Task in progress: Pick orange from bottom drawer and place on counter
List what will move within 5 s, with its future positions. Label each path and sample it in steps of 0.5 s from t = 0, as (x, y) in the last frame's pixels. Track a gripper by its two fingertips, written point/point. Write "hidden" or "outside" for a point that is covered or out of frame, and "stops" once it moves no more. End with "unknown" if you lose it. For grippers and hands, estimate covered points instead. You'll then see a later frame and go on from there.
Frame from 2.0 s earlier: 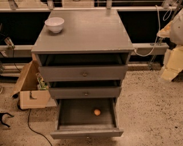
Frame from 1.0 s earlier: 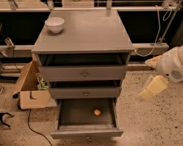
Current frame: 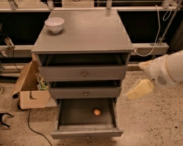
robot gripper: (124, 98)/(138, 65) (108, 106)/(125, 78) (100, 108)/(118, 83) (100, 109)/(118, 84) (100, 111)/(117, 87) (102, 110)/(117, 89) (104, 109)/(117, 90) (106, 111)/(118, 91) (112, 114)/(123, 95) (114, 118)/(123, 98) (112, 120)/(121, 101)

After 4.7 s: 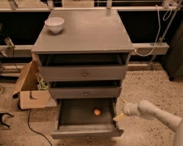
orange: (97, 112) (97, 112) (97, 112) (97, 112) (97, 112) (97, 112) (97, 112) (97, 112) (97, 113) (97, 114) (102, 116)
robot gripper: (113, 119)/(122, 100) (112, 120)/(120, 101) (108, 121)/(116, 103) (103, 122)/(111, 104) (98, 123)/(106, 105) (97, 122)/(104, 105) (95, 121)/(103, 104) (93, 120)/(101, 104) (93, 118)/(98, 107) (94, 117)/(96, 111) (99, 119)/(100, 112)

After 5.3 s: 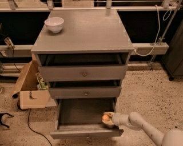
orange: (106, 118) (105, 117) (102, 116) (102, 113) (102, 111) (103, 102) (105, 88) (106, 76) (107, 72) (110, 54) (111, 44)
robot gripper: (102, 121)/(104, 113) (102, 121)/(103, 113) (99, 121)/(99, 112) (99, 118)/(98, 109) (99, 116)/(98, 106) (100, 107)/(98, 97) (101, 94)/(99, 83) (102, 82)/(100, 71) (102, 78)/(101, 67) (105, 59)/(105, 48) (105, 48)/(107, 38)

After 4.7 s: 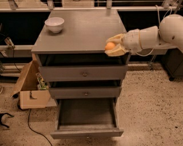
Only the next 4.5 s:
orange: (111, 48) (111, 42) (110, 36) (108, 30) (108, 24) (107, 27) (106, 31) stops
robot gripper: (105, 52)/(106, 42) (105, 46)/(107, 36) (104, 39)/(107, 30) (103, 33)/(107, 25) (103, 26)/(107, 21) (102, 28)/(106, 23) (101, 30)/(106, 25) (100, 30)/(106, 24) (99, 29)/(109, 21) (98, 29)/(110, 19)

